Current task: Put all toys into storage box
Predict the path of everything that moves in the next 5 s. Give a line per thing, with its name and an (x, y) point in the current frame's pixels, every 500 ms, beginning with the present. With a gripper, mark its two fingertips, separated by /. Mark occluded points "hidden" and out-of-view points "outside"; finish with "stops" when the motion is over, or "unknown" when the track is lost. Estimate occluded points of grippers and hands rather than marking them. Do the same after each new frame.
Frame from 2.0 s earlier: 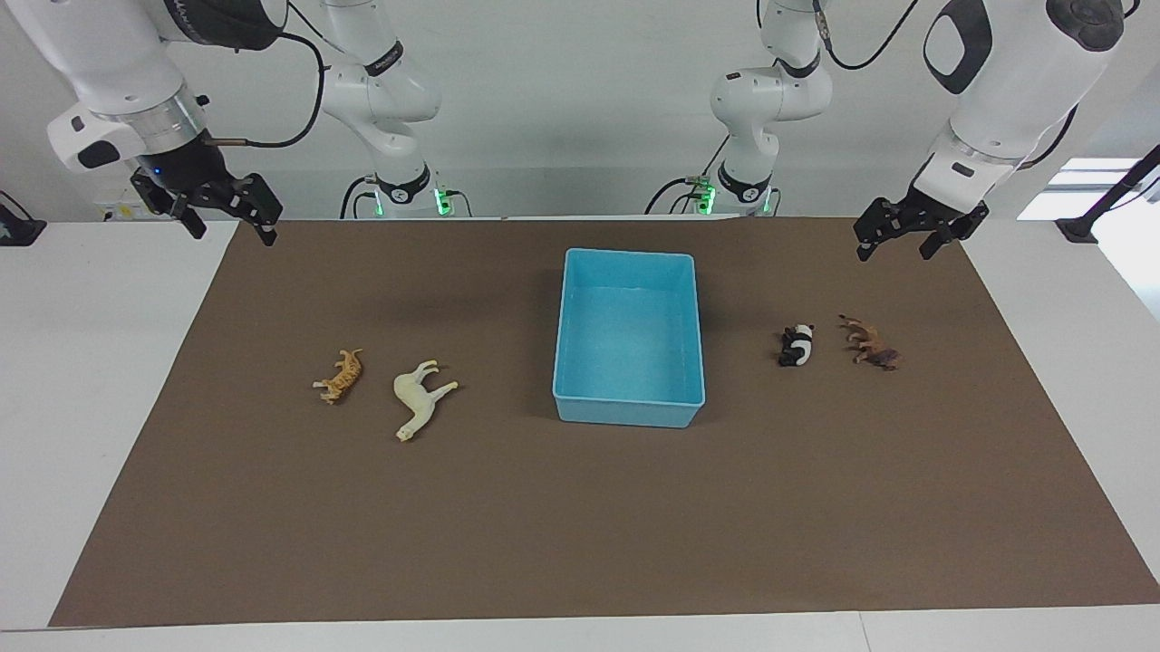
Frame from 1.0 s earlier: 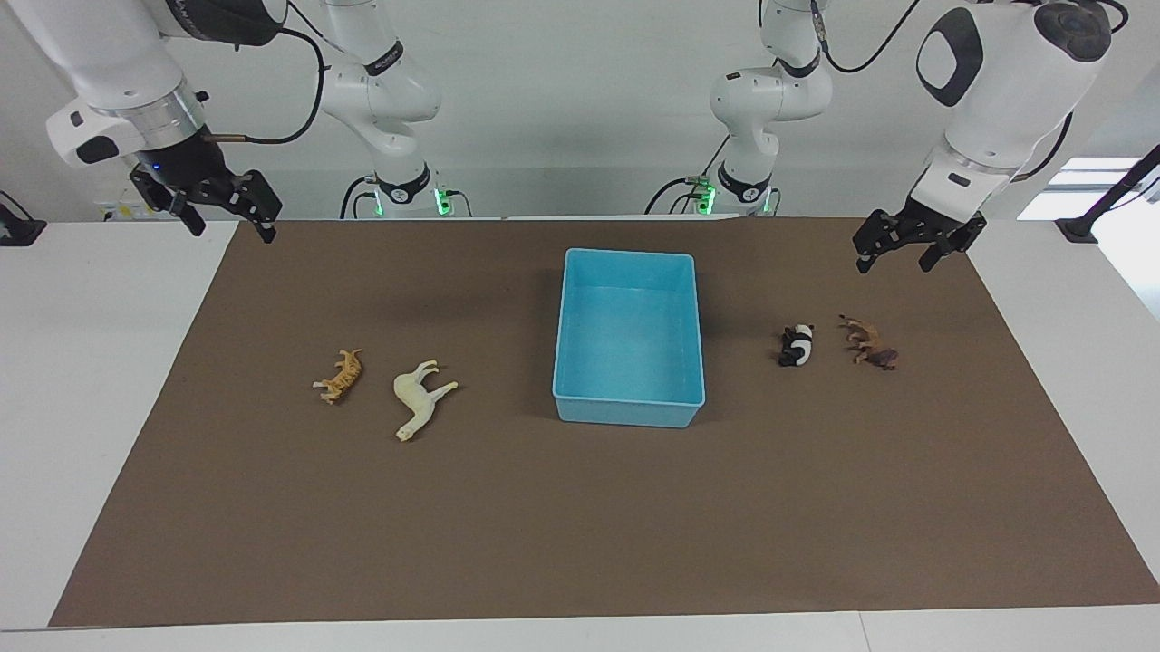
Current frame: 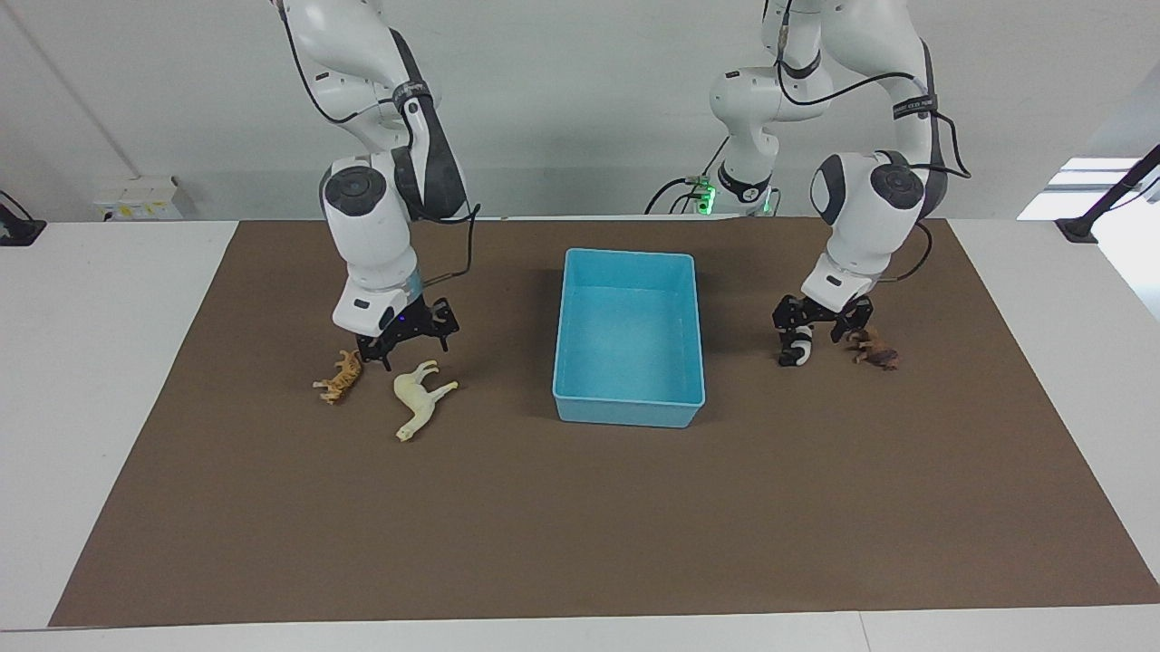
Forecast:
cream toy horse: (419, 397) (419, 397) (419, 397) (418, 397) (411, 398) (385, 379) (363, 338) (372, 304) (572, 313) (620, 333) (622, 351)
black and white toy panda: (796, 346) (796, 346) (796, 346) (796, 346) (791, 343) (752, 319) (682, 325) (624, 330) (643, 331) stops
robot's left gripper: (789, 341)/(837, 340) (784, 350)/(830, 349) (781, 350)/(826, 349) (778, 355)/(811, 354) (792, 359)/(804, 358) (738, 328)/(748, 326) (622, 309)/(643, 303) (662, 321)/(705, 301) (846, 345)/(887, 321) (922, 359)/(951, 331) (909, 370)/(921, 337)
robot's right gripper: (390, 371)/(442, 353) (386, 397)/(434, 375) (378, 407)/(426, 384) (390, 413)/(434, 391) (402, 410)/(423, 399) (369, 382)/(392, 372) (329, 310)/(358, 302) (392, 292)/(420, 288) (559, 315)/(583, 312) (607, 337)/(633, 336) (558, 322)/(613, 327)

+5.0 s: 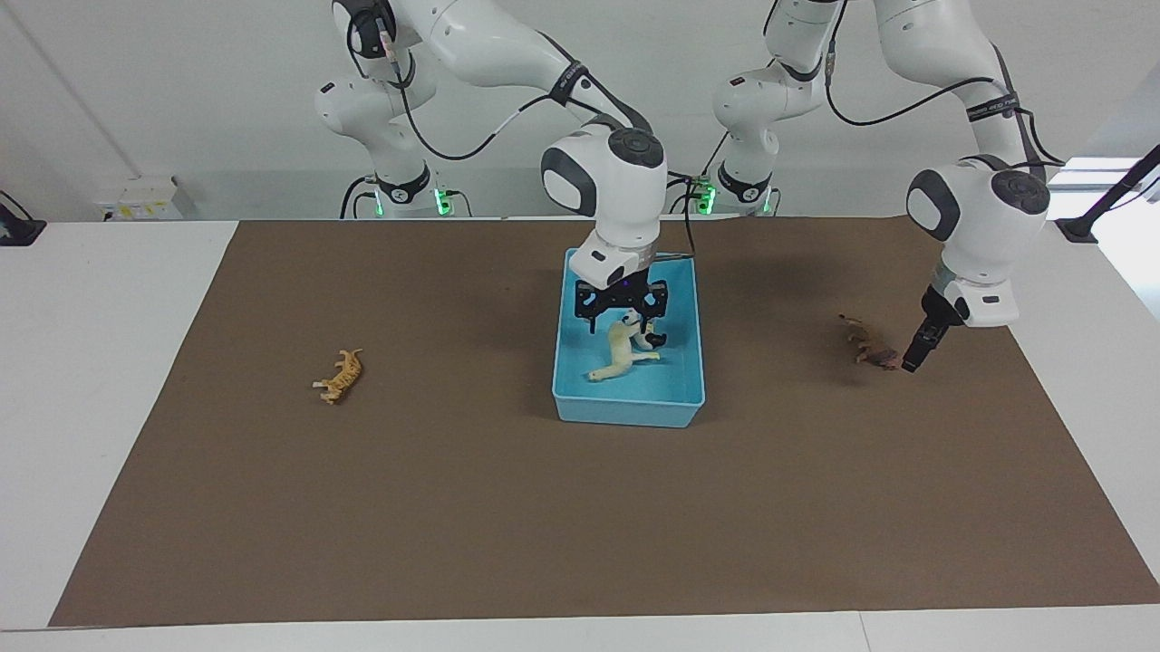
orange toy tiger: (341, 377) (341, 377) (341, 377) (341, 377) (341, 377) (341, 377) (342, 374) (346, 367) (528, 310) (624, 314) (638, 313)
brown toy lion: (870, 344) (870, 344) (870, 344) (870, 344) (828, 328) (726, 319) (665, 328) (672, 363) stops
robot's left gripper: (911, 370)/(924, 337) (893, 370)/(905, 338) (889, 370)/(901, 340) (888, 365)/(894, 351) (882, 365)/(892, 349) (711, 340)/(725, 325) (659, 339)/(682, 319) (691, 322)/(727, 294) (783, 267)/(832, 248) (823, 239)/(881, 231) (848, 249)/(907, 244)
robot's right gripper: (568, 324)/(623, 328) (372, 312)/(429, 332) (303, 345)/(347, 369) (316, 365)/(354, 386) (322, 375)/(359, 396) (321, 385)/(345, 399) (324, 386)/(345, 400) (359, 342)/(387, 357) (519, 311)/(553, 320) (614, 325)/(645, 329) (597, 319)/(647, 331)

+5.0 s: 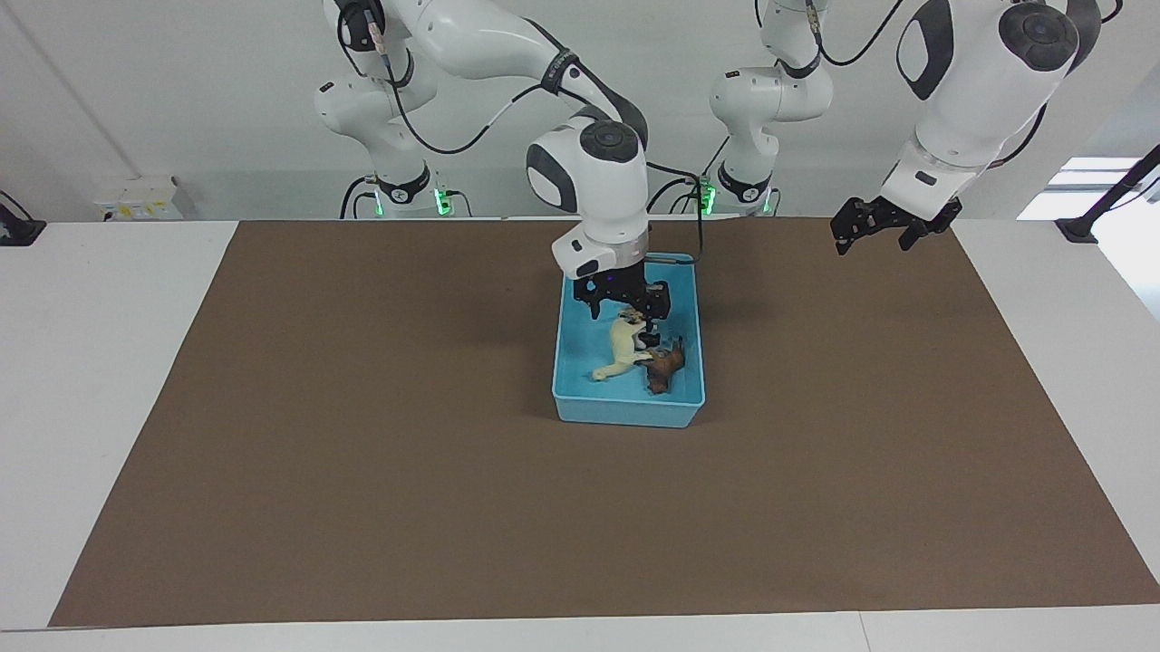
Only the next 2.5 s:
robot's right gripper: (595, 319)/(645, 331) (454, 309)/(512, 321) (251, 300)/(318, 305) (210, 221)/(272, 226) (186, 231)/(251, 240) (188, 238)/(253, 245)

